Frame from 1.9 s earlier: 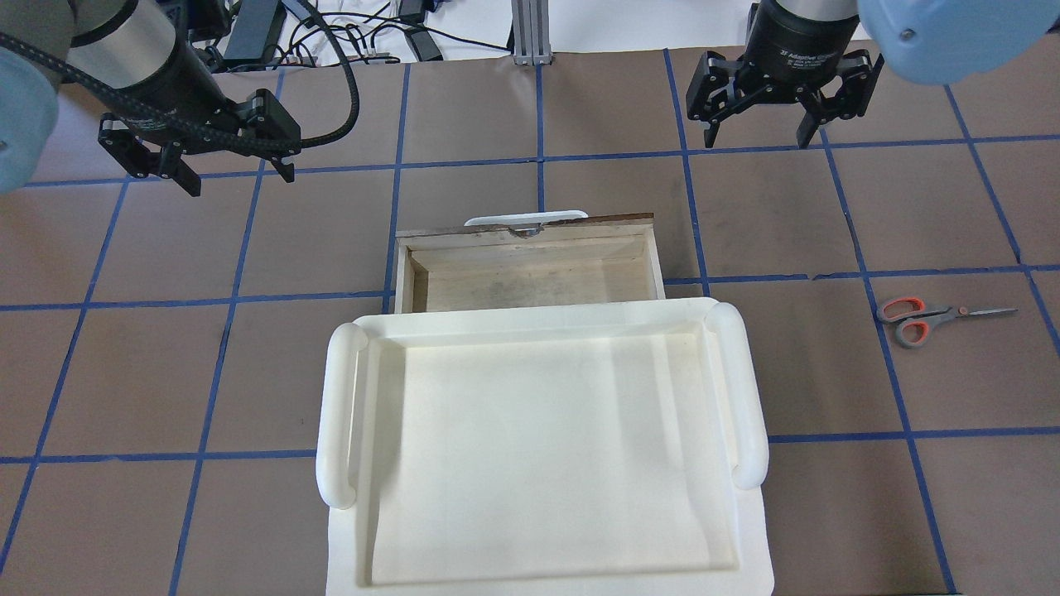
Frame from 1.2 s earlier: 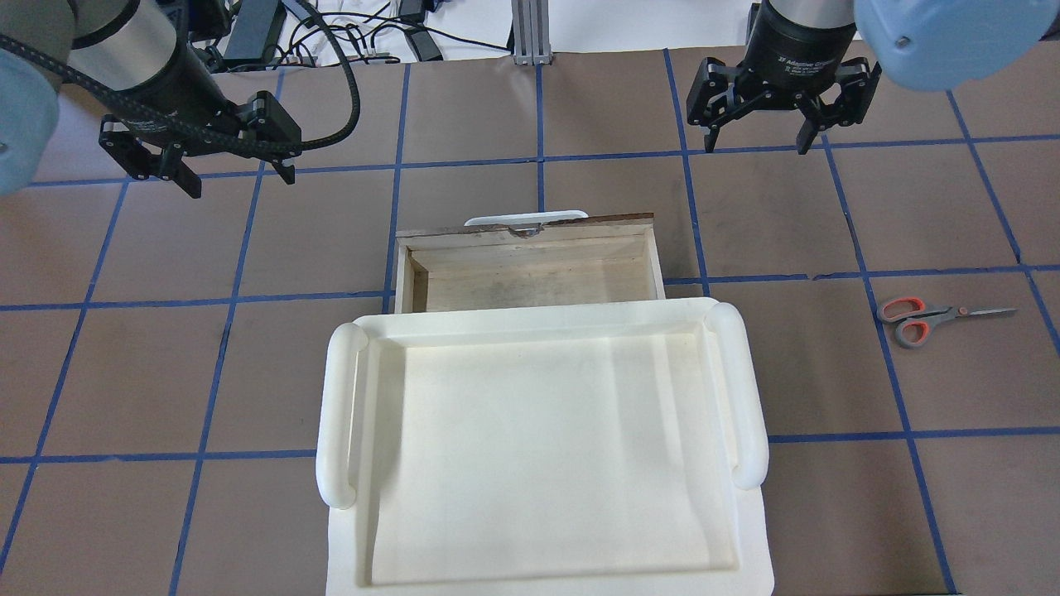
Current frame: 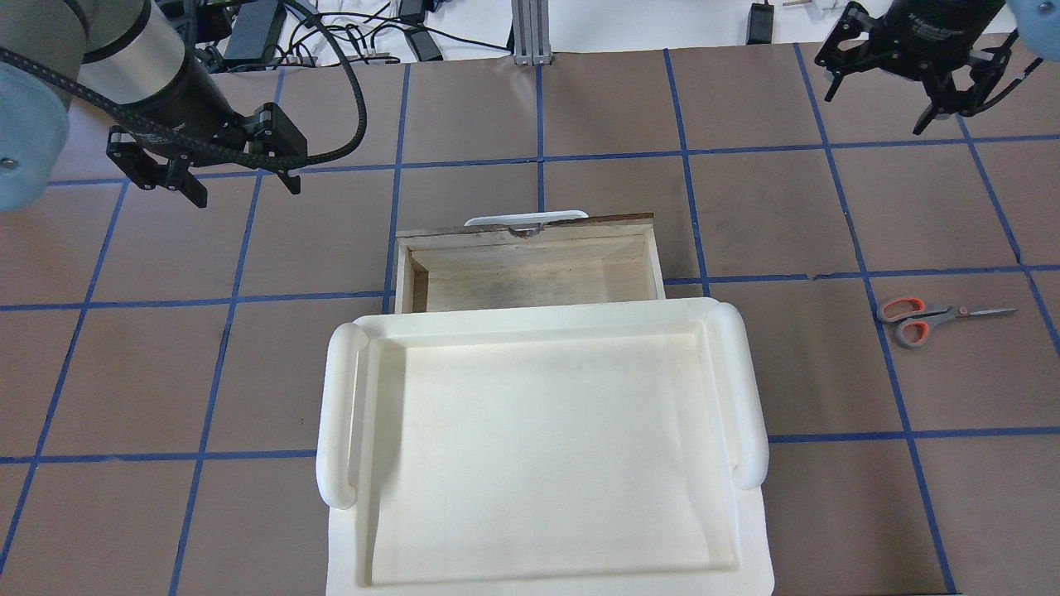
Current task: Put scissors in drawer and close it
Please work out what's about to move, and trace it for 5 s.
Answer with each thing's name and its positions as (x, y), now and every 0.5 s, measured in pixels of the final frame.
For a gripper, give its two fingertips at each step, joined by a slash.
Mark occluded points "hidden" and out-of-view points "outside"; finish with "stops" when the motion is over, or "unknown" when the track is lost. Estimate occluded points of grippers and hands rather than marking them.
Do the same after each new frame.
robot's right gripper: (831, 98)/(912, 127) (907, 115)/(957, 171) (928, 172)/(961, 231) (960, 222)/(992, 277) (958, 263)/(990, 314) (959, 274)/(987, 325) (947, 279)/(980, 327) (942, 275)/(975, 322) (925, 283)/(955, 332) (924, 294)/(951, 336) (933, 299)/(950, 326)

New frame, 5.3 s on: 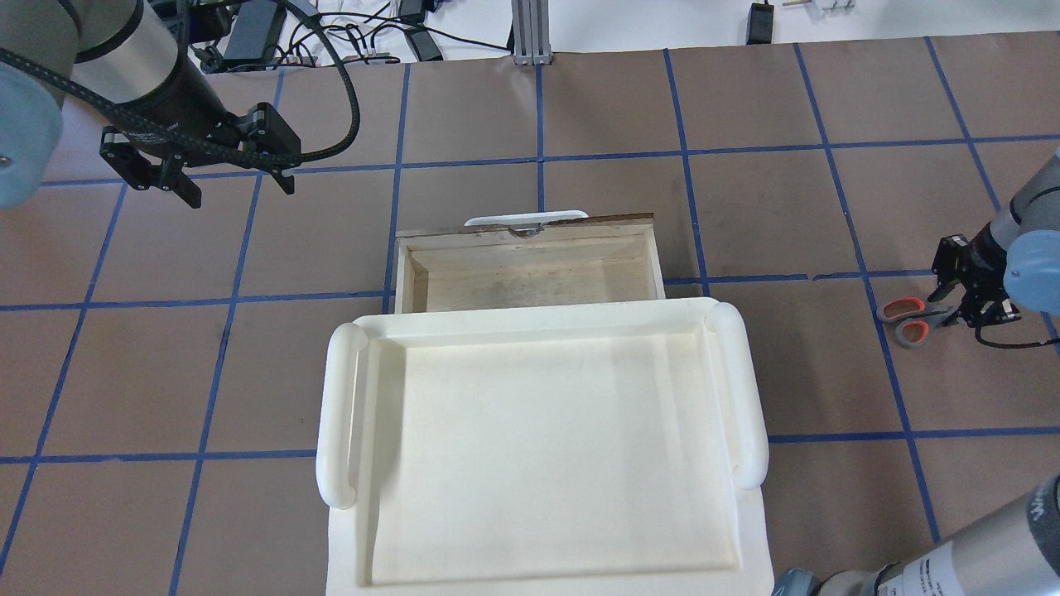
orange-handled scissors: (936, 318) (941, 307) (946, 297) (871, 259) (793, 219) (704, 190) (603, 196) (529, 217) (515, 247) (519, 277) (522, 306)
robot's right gripper: (936, 299)/(950, 322) (938, 298)/(948, 315) (948, 279)/(958, 297) (925, 242)/(936, 260) (850, 194)/(860, 213) (710, 176)/(715, 197) (607, 182)/(609, 204) (532, 207)/(532, 229) (519, 247)/(518, 269) (528, 282)/(528, 304) (536, 306)/(536, 328)

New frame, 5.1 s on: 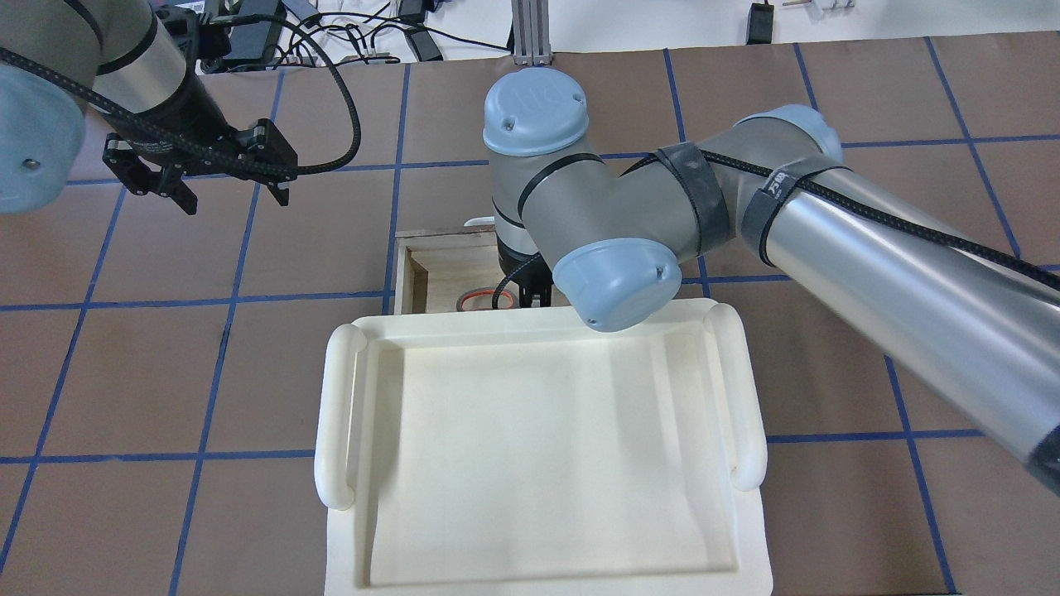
robot's left gripper: (198, 207)/(283, 198) (196, 204)/(282, 196) (203, 200)/(289, 193) (240, 169)/(326, 164) (334, 161)/(412, 157) (411, 150)/(483, 146) (442, 166)/(505, 163) (446, 193)/(507, 191) (444, 206)/(506, 204) (443, 213)/(506, 210) (441, 221)/(505, 217)
robot's right gripper: (536, 308)/(536, 329) (533, 301)/(534, 332) (517, 226)/(520, 292) (576, 156)/(593, 224) (748, 119)/(795, 180) (816, 119)/(891, 164) (802, 128)/(889, 160) (772, 143)/(861, 168) (772, 151)/(861, 172) stops

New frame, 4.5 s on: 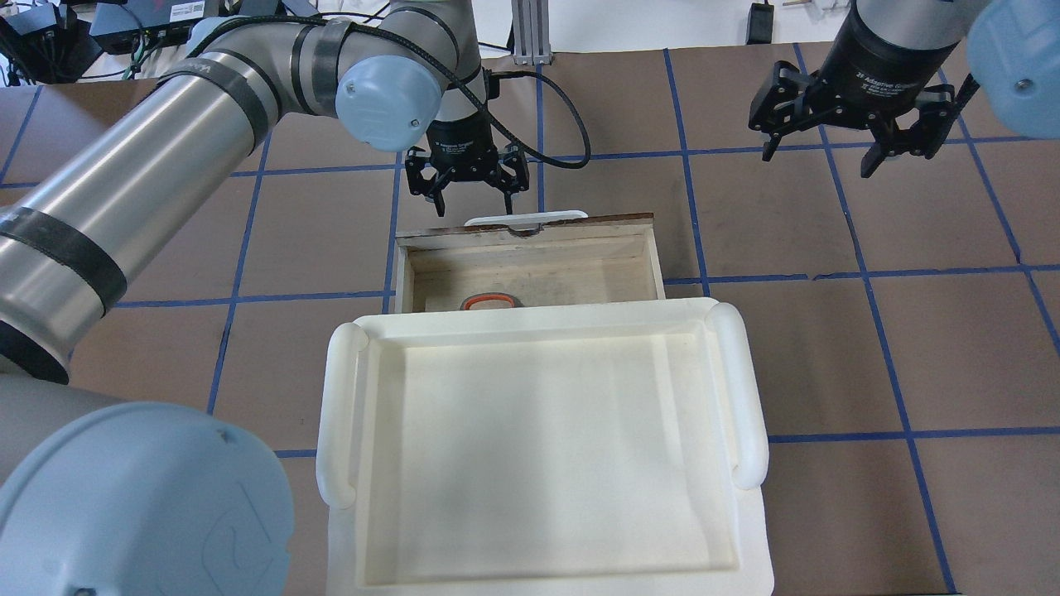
wooden drawer with white handle: (528, 288) (528, 294) (528, 295) (528, 295) (528, 295) (530, 308) (530, 322) (530, 339) (530, 360) (530, 375) (530, 388)
robot's left gripper: (443, 214)/(506, 211) (441, 221)/(505, 217) (440, 220)/(505, 214) (446, 208)/(509, 201) (444, 228)/(506, 222) (441, 237)/(505, 231) (444, 251)/(510, 243) (441, 266)/(507, 259) (439, 290)/(506, 280) (445, 307)/(513, 293) (440, 320)/(509, 306)

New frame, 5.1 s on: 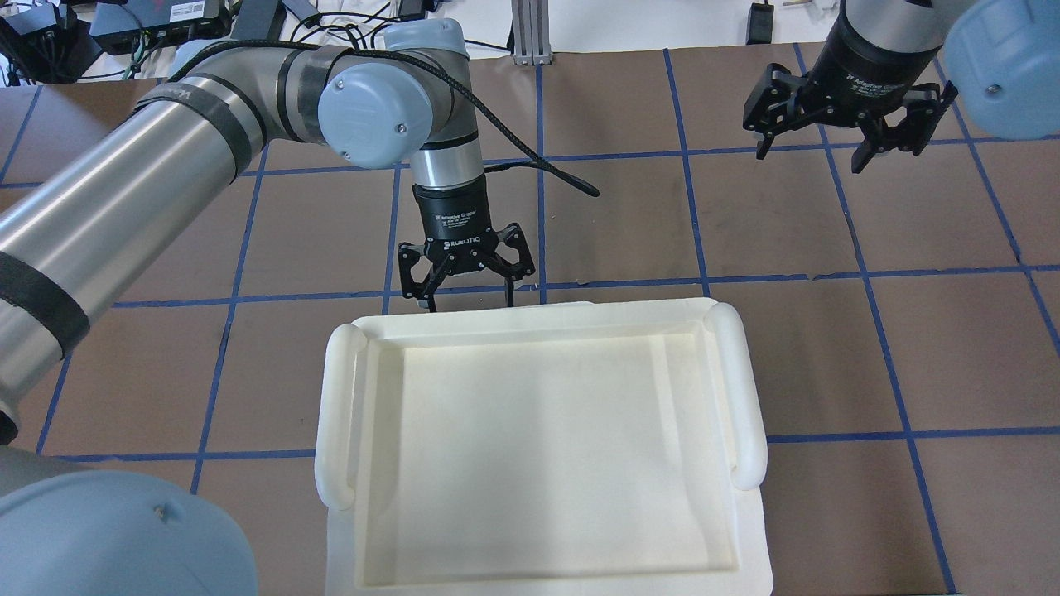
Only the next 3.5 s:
robot's left gripper: (439, 322)/(508, 308) (443, 327)/(511, 311) (446, 331)/(515, 314) (443, 334)/(512, 316) (430, 282)/(497, 260) (365, 176)/(432, 156) (263, 134)/(339, 123) (216, 137)/(301, 127)
robot's right gripper: (764, 153)/(851, 166) (765, 152)/(852, 164) (760, 151)/(846, 164) (765, 136)/(852, 149) stops

